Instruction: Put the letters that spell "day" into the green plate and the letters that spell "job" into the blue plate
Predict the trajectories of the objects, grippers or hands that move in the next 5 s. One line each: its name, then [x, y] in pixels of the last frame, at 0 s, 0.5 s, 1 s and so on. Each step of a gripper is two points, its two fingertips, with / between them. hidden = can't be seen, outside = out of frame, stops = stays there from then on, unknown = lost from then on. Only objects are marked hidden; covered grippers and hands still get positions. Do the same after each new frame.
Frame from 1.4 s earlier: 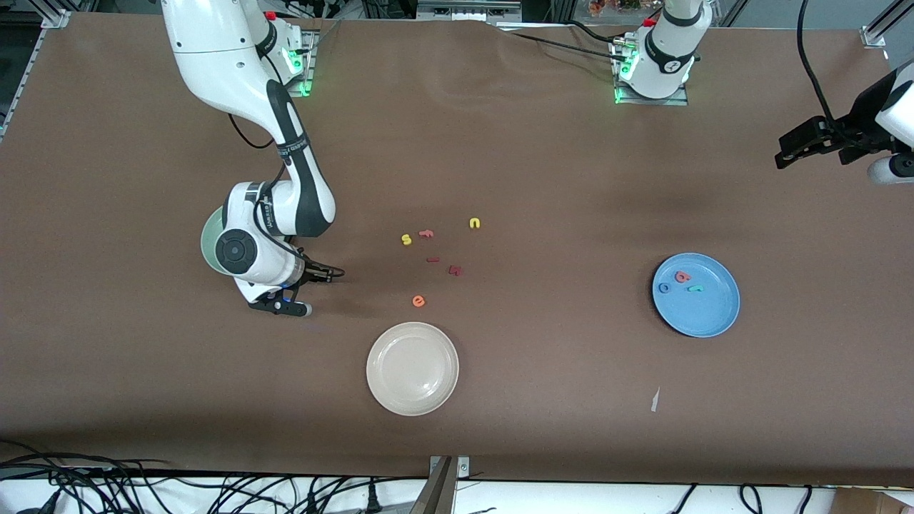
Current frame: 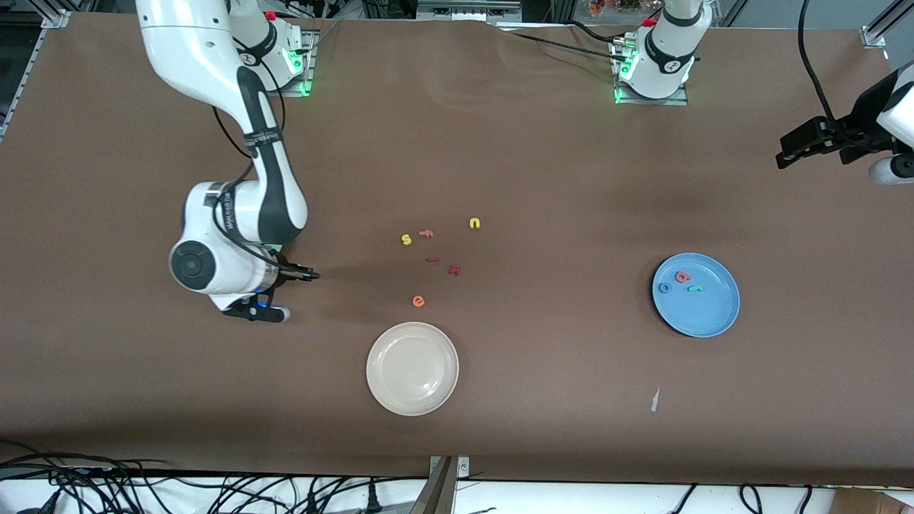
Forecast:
robot's right gripper: [293, 271]/[305, 272] [264, 257]/[277, 258] [257, 246]/[269, 247] [240, 243]/[275, 245] [244, 258]/[282, 257] [278, 265]/[318, 266] [303, 264]/[344, 267] [318, 264]/[359, 267] [310, 258]/[351, 261] [255, 253]/[298, 254] [189, 218]/[234, 218]

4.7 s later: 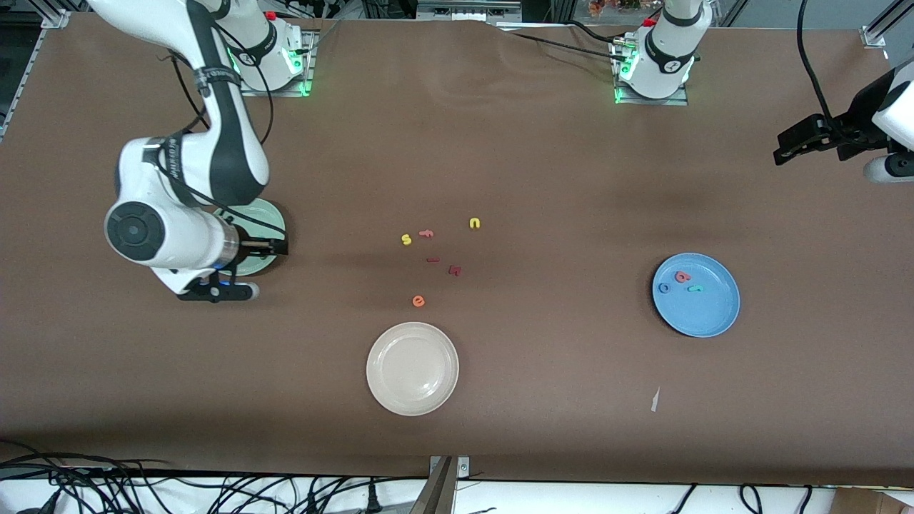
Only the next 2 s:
robot's right gripper: [236, 250]/[280, 250] [171, 189]/[218, 188] [118, 161]/[168, 163] [115, 183]/[166, 185] [116, 205]/[168, 206]

